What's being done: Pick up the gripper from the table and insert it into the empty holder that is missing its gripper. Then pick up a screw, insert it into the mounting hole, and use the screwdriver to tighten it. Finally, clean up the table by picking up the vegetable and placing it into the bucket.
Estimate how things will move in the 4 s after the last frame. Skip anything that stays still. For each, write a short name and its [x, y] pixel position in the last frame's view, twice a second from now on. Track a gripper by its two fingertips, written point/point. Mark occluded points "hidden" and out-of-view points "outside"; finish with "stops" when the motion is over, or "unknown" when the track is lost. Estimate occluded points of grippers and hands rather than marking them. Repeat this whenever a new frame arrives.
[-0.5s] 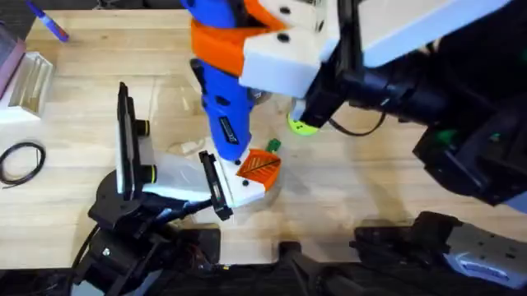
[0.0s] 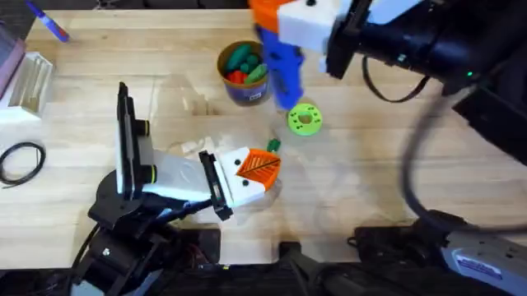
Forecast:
blue electric screwdriver: [270, 25] [298, 45] [326, 65] [353, 85] stops
green toy vegetable bundle: [269, 158] [269, 158] [269, 158] [269, 158] [269, 158] [269, 158] [269, 158] [266, 146] [249, 88]
left gripper: [280, 159]/[281, 162] [277, 152]/[285, 170] [273, 145]/[288, 178] [270, 138]/[292, 186] [202, 122]/[246, 142] [187, 110]/[243, 122] [217, 129]/[266, 140] [244, 138]/[282, 148] [239, 83]/[259, 88]
right gripper: [252, 13]/[276, 0] [274, 41]/[292, 25] [295, 69]/[308, 50] [317, 96]/[324, 76] [317, 82]/[322, 64] [316, 82]/[318, 63] [343, 53]/[347, 39] [370, 25]/[376, 15] [370, 25]/[376, 15]

